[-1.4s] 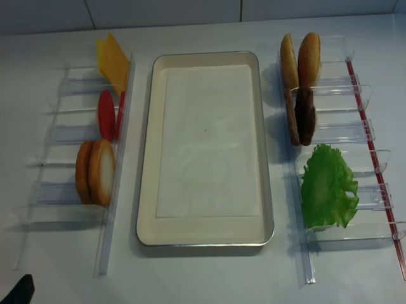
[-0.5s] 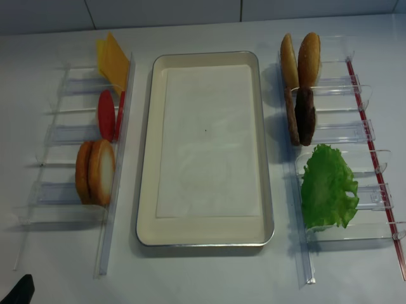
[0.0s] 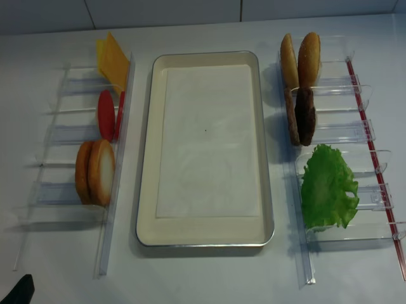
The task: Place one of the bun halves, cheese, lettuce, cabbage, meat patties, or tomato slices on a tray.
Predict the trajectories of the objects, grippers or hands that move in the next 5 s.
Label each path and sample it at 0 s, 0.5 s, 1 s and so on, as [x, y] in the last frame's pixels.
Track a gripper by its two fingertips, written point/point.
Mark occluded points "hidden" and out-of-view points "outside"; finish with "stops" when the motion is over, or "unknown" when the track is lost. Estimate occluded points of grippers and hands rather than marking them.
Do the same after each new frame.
black robot gripper: [32, 277]/[28, 275] [28, 277]/[24, 275] [24, 277]/[20, 275] [36, 263]/[33, 258] [66, 228]/[63, 220] [88, 186]/[80, 179] [104, 168]/[87, 162] [116, 165]/[90, 160] [120, 165]/[90, 160] [121, 166]/[89, 162] [122, 167]/[88, 163]

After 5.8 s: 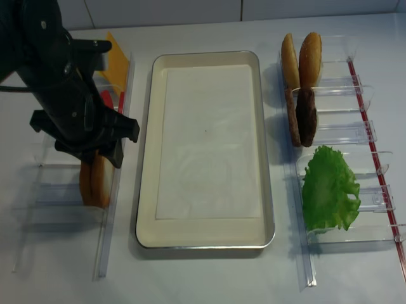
bun half with pale cut face: [103, 174] [105, 174] [104, 174] [103, 174] [103, 174] [103, 172] [102, 165] [120, 159] [163, 163] [200, 167] [210, 163]
black robot gripper: [119, 167]/[91, 163] [123, 167]/[94, 163] [120, 168]/[92, 165] [117, 169]/[90, 166] [111, 170]/[91, 167] [105, 169]/[89, 165] [101, 161]/[86, 157] [115, 155]/[102, 153] [156, 159]/[144, 159] [192, 161]/[180, 162] [201, 157]/[190, 160]

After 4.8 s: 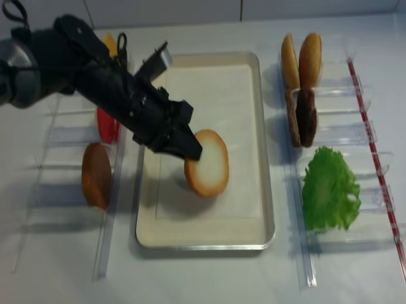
bun half with pale cut face: [207, 163] [214, 162] [213, 165] [211, 167] [210, 170] [208, 174] [206, 180] stops
black robot gripper: [199, 157]/[188, 160] [204, 156]/[193, 160] [203, 159]/[192, 162] [201, 161]/[191, 165] [200, 164]/[189, 169] [200, 166]/[186, 173] [193, 149]/[176, 155] [173, 135]/[154, 139] [155, 141]/[132, 136] [100, 192]/[78, 184] [49, 231]/[31, 222]

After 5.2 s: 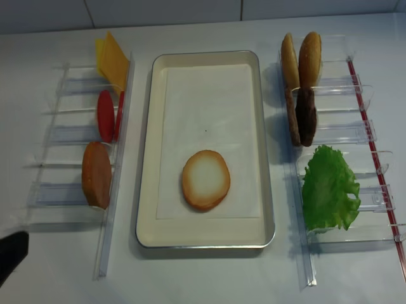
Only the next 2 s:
black robot gripper: [27, 244]/[13, 236] [24, 297]/[0, 281] [42, 298]/[17, 278] [34, 288]/[7, 277] [26, 279]/[12, 276]

